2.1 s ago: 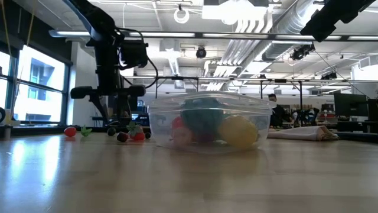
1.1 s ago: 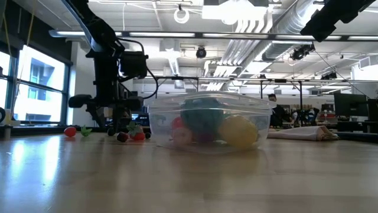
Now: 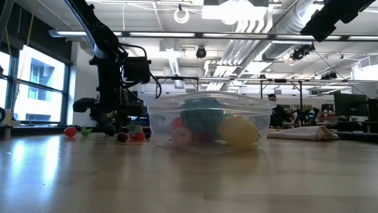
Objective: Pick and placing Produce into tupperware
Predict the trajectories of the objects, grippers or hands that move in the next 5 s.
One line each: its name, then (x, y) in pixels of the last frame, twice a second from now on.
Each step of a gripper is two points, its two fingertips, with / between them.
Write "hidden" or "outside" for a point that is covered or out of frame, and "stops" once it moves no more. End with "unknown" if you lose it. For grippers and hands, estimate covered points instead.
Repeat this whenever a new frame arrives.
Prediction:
dark blackberry: (111, 131) (111, 131) (112, 131) (127, 120) (143, 108) (171, 87) (201, 62) (215, 65) (206, 96) (204, 102) hidden
robot's left gripper: (108, 134)/(117, 135) (108, 134)/(117, 135) (110, 134)/(116, 135) (110, 134)/(117, 135) (130, 128)/(136, 127) (181, 78)/(186, 76) (219, 17)/(221, 11) (226, 71)/(229, 66) (210, 101)/(212, 99) (209, 107)/(211, 105) (207, 108)/(213, 105)

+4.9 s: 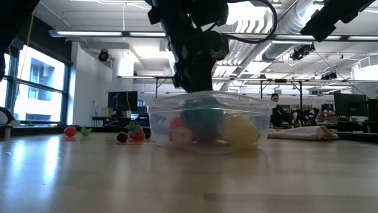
red strawberry with green leaves: (136, 133) (136, 133) (136, 133) (136, 133) (136, 133) (136, 133) (136, 133) (138, 133) (145, 134) stops
round red apple: (181, 130) (175, 129) (172, 129) stops
robot's left gripper: (208, 108)/(212, 105) (211, 81)/(218, 75) (163, 73)/(172, 73) (142, 68)/(150, 70) (131, 103)/(144, 102) (136, 114)/(149, 114) (136, 118)/(149, 119) (130, 135)/(143, 137) (142, 135)/(154, 136) (143, 135)/(155, 136) (145, 135)/(154, 135)

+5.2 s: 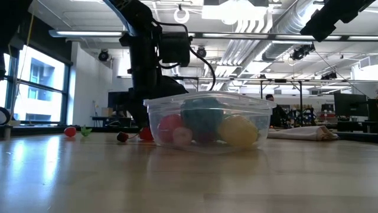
red strawberry with green leaves: (146, 133) (148, 133) (149, 129) (156, 116) (163, 109) (162, 114) hidden hidden hidden hidden hidden
robot's left gripper: (146, 134)/(154, 135) (149, 134)/(157, 135) (148, 130)/(156, 130) (152, 109)/(160, 108) (161, 110)/(167, 109) (161, 117)/(169, 116) (163, 129)/(171, 128) (169, 129)/(177, 128) (174, 127)/(182, 125) (174, 126)/(181, 125) (177, 126)/(184, 125)

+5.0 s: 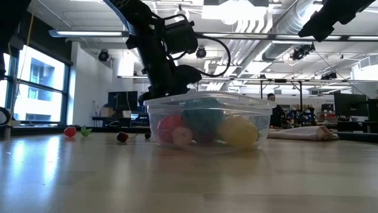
robot's left gripper: (177, 126)/(184, 125) (177, 126)/(184, 124) (173, 132)/(184, 129) (172, 140)/(184, 138) (172, 139)/(181, 139) (173, 139)/(180, 139) (178, 133)/(186, 132) (180, 121)/(187, 121) (180, 122)/(187, 121) (178, 133)/(185, 133) (173, 133)/(184, 134)

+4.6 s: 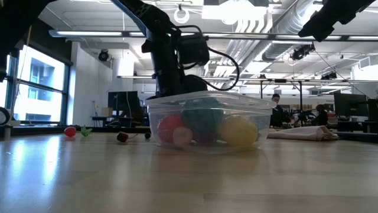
red strawberry with green leaves: hidden hidden hidden hidden hidden hidden (184, 81) (194, 44) (211, 51) (213, 83) (213, 100)
robot's left gripper: (177, 133)/(184, 133) (173, 133)/(184, 134) (172, 139)/(182, 140) (173, 139)/(181, 140) (174, 139)/(181, 140) (178, 126)/(184, 127) (183, 87)/(189, 85) (192, 45)/(197, 40) (215, 62)/(221, 56) (216, 94)/(222, 90) (214, 102)/(220, 100)

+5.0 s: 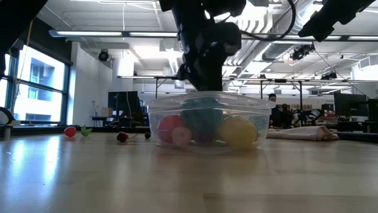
robot's left gripper: (214, 102)/(220, 100) (212, 103)/(218, 101) (211, 103)/(217, 101) (210, 103)/(218, 101) (209, 100)/(218, 97) (193, 81)/(203, 77) (177, 63)/(186, 59) (153, 55)/(162, 54) (132, 64)/(143, 60) (115, 99)/(124, 97) (113, 114)/(118, 110)

